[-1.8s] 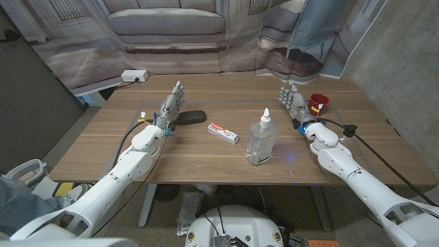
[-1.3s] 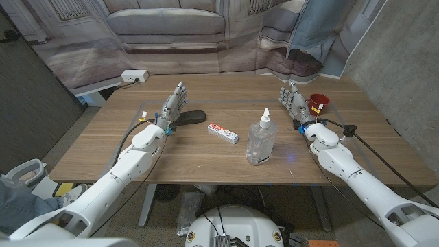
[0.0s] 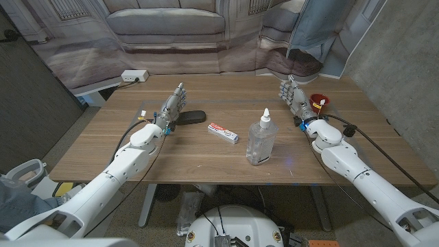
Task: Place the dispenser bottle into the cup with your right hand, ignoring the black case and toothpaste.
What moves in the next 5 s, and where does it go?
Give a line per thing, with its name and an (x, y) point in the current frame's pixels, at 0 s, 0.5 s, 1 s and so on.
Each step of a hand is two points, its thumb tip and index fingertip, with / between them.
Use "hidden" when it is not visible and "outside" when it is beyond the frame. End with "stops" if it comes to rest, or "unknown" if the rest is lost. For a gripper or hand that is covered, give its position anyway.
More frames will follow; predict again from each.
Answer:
right hand: (290, 75)/(282, 82) (289, 72)/(281, 80) (289, 69)/(281, 77) (290, 67)/(282, 75) (292, 67)/(284, 75) (295, 67)/(285, 75) (297, 67)/(287, 74) (300, 67)/(289, 74) (303, 67)/(291, 74) (307, 67)/(295, 74) (314, 68)/(301, 75)

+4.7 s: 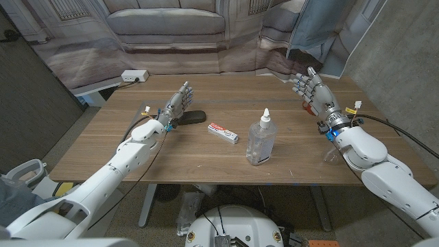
right hand: (309, 67)/(297, 75) (318, 69)/(304, 75) (324, 68)/(310, 75) (334, 68)/(319, 74) (343, 67)/(327, 73) (352, 68)/(336, 73) (360, 69)/(343, 75) (369, 71)/(351, 76) (375, 73)/(358, 78) (381, 77)/(363, 82) (384, 82)/(366, 86)

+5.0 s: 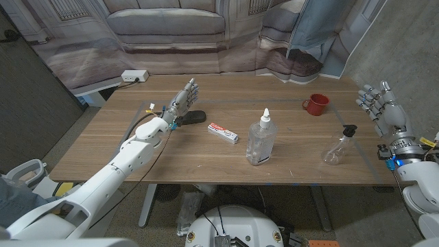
right hand: (384, 82)/(366, 86) (385, 88)/(366, 91) (387, 93)/(368, 96) (387, 99)/(368, 102) (381, 105)/(365, 107) (373, 110)/(363, 110) (364, 113)/(360, 110) (355, 116)/(359, 109) (349, 120)/(358, 110) (344, 123)/(361, 112) (342, 126)/(363, 114)

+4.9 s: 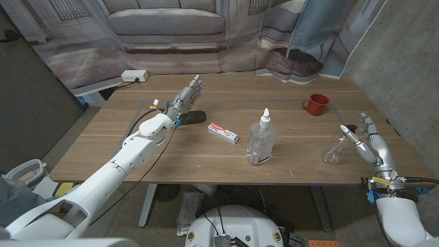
right hand: (342, 126)/(363, 113) (342, 129)/(365, 117) (341, 132)/(365, 121) (338, 134)/(361, 124) (336, 135)/(357, 126) (333, 135)/(354, 128) (329, 135)/(351, 128) (327, 138)/(351, 130) (327, 140)/(352, 131) (327, 139)/(352, 132) (326, 136)/(353, 130)

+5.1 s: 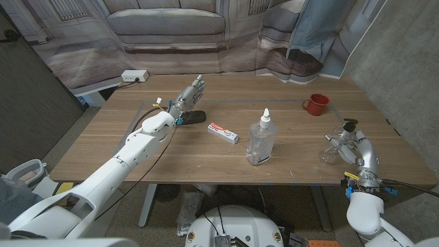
clear dispenser bottle with black pump: (338, 142) (336, 137) (331, 129) (331, 124) (332, 118) (336, 112) (338, 105) (340, 100) (342, 95) (341, 92) (339, 89)
left hand: (201, 75)/(204, 81) (199, 73)/(202, 80) (196, 75)/(199, 82) (195, 75)/(198, 81) (194, 74)/(197, 80) (193, 74)/(196, 80) (191, 75)/(195, 81) (191, 75)/(194, 81) (191, 73)/(195, 80) (193, 72)/(196, 79) (194, 70)/(197, 77)
right hand: (326, 136)/(353, 130) (323, 130)/(348, 121) (318, 123)/(345, 114) (318, 118)/(345, 109) (319, 113)/(346, 104) (322, 108)/(350, 98) (323, 101)/(352, 90) (326, 96)/(355, 85) (328, 91)/(358, 81) (327, 87)/(357, 78) (326, 84)/(355, 75)

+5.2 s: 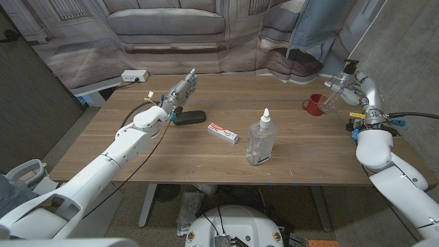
clear dispenser bottle with black pump: (338, 88) (334, 85) (334, 85) (331, 84) (328, 82) (325, 81) (323, 79) (322, 76) (321, 75) stops
left hand: (194, 69)/(197, 75) (195, 64)/(198, 71) (198, 61)/(202, 68) (199, 61)/(202, 68) (198, 62)/(201, 69) (195, 63)/(199, 70) (193, 64)/(197, 71) stops
right hand: (325, 83)/(354, 73) (322, 80)/(350, 71) (322, 80)/(350, 71) (319, 79)/(346, 70) (316, 78)/(343, 69) (313, 76)/(340, 67) (310, 74)/(337, 65) (309, 72)/(335, 64) (310, 70)/(335, 62) stops

